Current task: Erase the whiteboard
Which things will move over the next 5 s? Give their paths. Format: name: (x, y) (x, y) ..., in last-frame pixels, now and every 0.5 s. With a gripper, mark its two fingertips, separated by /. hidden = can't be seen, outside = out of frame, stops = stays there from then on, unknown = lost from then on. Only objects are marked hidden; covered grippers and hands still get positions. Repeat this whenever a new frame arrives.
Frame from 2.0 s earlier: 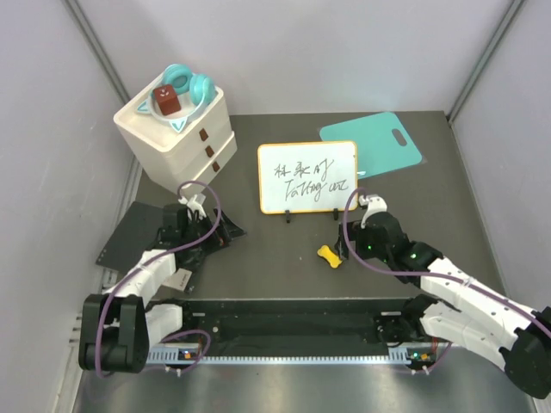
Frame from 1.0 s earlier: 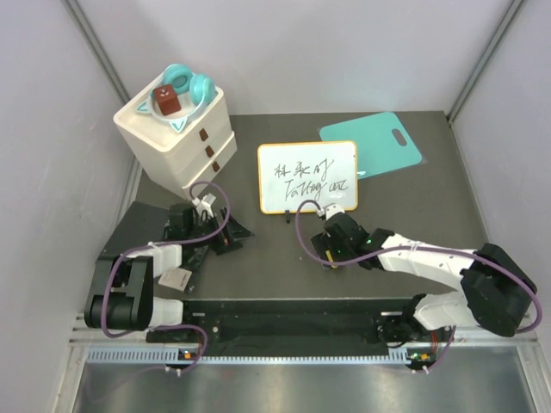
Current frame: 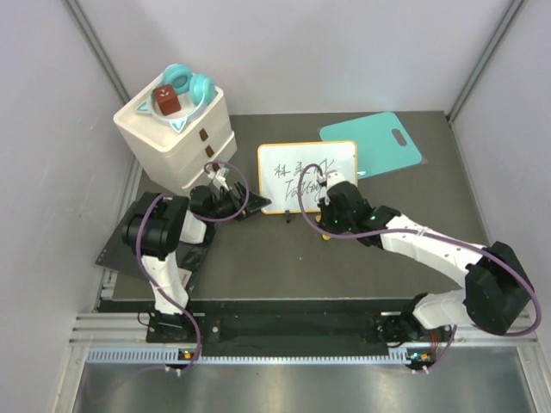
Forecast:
yellow bone-shaped eraser: (323, 228) (322, 210) (326, 189) (326, 177) (297, 184) (313, 173) (312, 181) (292, 191) (323, 181) (325, 181) (308, 190)
robot's left gripper: (262, 207)/(269, 201) (271, 196)/(276, 192) (277, 199)/(278, 198) (279, 202)/(279, 201) (280, 202)/(280, 202) stops
robot's right gripper: (323, 223)/(325, 222) (320, 204)/(321, 204) (330, 182)/(332, 182) (326, 177)/(327, 177) (287, 186)/(288, 186) (325, 167)/(326, 167) (312, 179)/(313, 179) (288, 191)/(289, 191) (334, 175)/(336, 175) (323, 180)/(324, 180) (302, 191)/(304, 191)

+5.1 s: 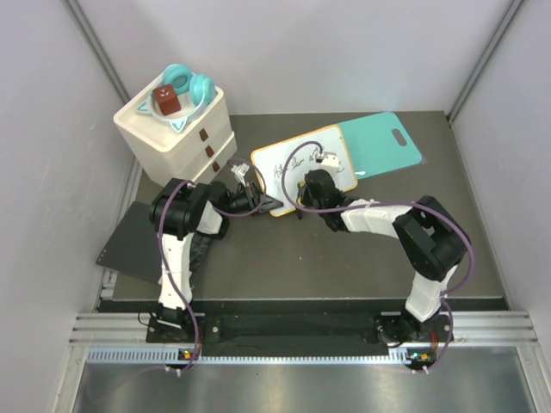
yellow bone-shaped eraser: (303, 193) (307, 191) (302, 193) (306, 183) (325, 179) (328, 178) (341, 164) (332, 170) (322, 169) (337, 169) (315, 157)
robot's right gripper: (305, 189)/(307, 189) (339, 176)/(340, 176) (298, 190)/(299, 190) (308, 178)/(309, 178) (326, 176)/(327, 177) (327, 170)/(328, 171) (343, 162)/(344, 163) (327, 166)/(328, 167) (324, 166)/(326, 167) (337, 166)/(338, 167) (310, 151)/(311, 151)

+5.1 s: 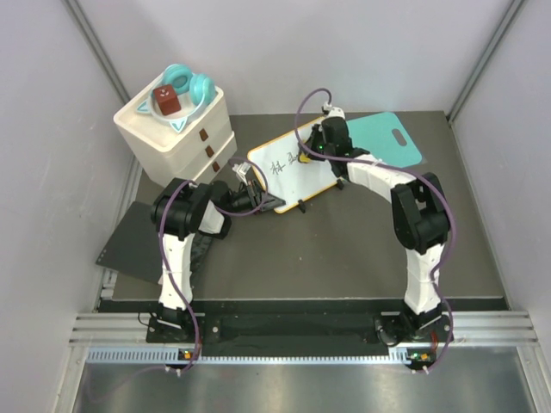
yellow bone-shaped eraser: (307, 153) (281, 159) (275, 164) (292, 160) (293, 170) (299, 177) (304, 179) (307, 180) (308, 180) (310, 170) (313, 161)
robot's left gripper: (285, 203)/(285, 203) (285, 205)/(285, 204) (286, 207)/(286, 206) (289, 213)/(289, 213) (290, 221)/(291, 219) (280, 204)/(286, 205) (264, 197)/(277, 197) (276, 203)/(284, 201) (294, 200)/(297, 199) (295, 202)/(296, 202) (296, 204)/(296, 204)
robot's right gripper: (302, 149)/(304, 149) (260, 173)/(261, 173) (278, 167)/(279, 167) (292, 159)/(294, 159) (292, 169)/(293, 169) (300, 174)/(302, 175) (305, 176)/(307, 176) (308, 176)/(310, 176) (308, 176)/(310, 176) (308, 170)/(309, 170) (311, 157)/(312, 157)

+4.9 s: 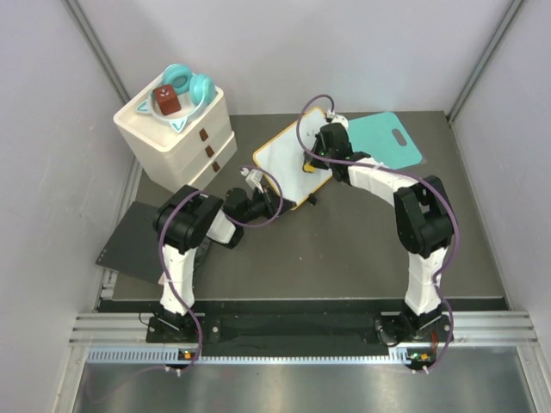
yellow-framed whiteboard: (302, 158) (305, 158) (306, 157) (306, 157) (305, 158) (304, 158) (304, 158) (306, 159) (309, 161) (314, 163) (330, 172)
yellow bone-shaped eraser: (312, 162) (314, 148) (317, 130) (325, 138) (320, 155) (309, 173) (313, 179) (334, 166) (342, 167) (347, 180) (353, 199)
teal cutting board: (371, 145) (372, 146) (373, 146) (373, 146) (373, 146) (373, 146) (373, 146) (373, 147) (375, 149) (379, 150) (381, 153)
robot's right gripper: (310, 157)/(312, 157) (314, 154)/(316, 154) (316, 124)/(317, 124) (327, 134)/(329, 134) (290, 161)/(292, 160) (295, 177)/(296, 177) (308, 178)/(309, 179) (336, 161)/(338, 162) (344, 165)/(345, 166) (346, 178)/(348, 179) (352, 195)/(353, 195)

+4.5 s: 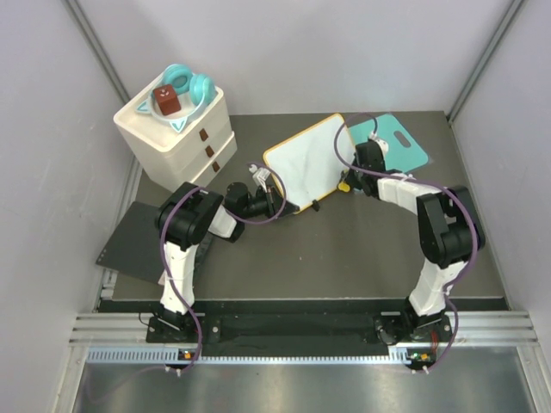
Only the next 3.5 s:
yellow-framed whiteboard: (314, 163) (331, 172) (334, 177) (330, 178) stops
yellow bone-shaped eraser: (347, 181) (353, 200) (357, 209) (361, 216) (364, 227) (364, 232) (364, 238) (364, 238)
robot's left gripper: (299, 208)/(299, 208) (303, 208)/(303, 208) (300, 209)/(300, 209) (296, 212)/(297, 212) (294, 214)/(296, 216) (290, 220)/(294, 221) (277, 212)/(286, 216) (253, 203)/(273, 204)
robot's right gripper: (347, 179)/(348, 179) (352, 196)/(354, 197) (356, 208)/(358, 208) (360, 201)/(361, 202) (364, 223)/(365, 223) (364, 223)/(365, 224) (352, 227)/(374, 236) (364, 214)/(391, 223)

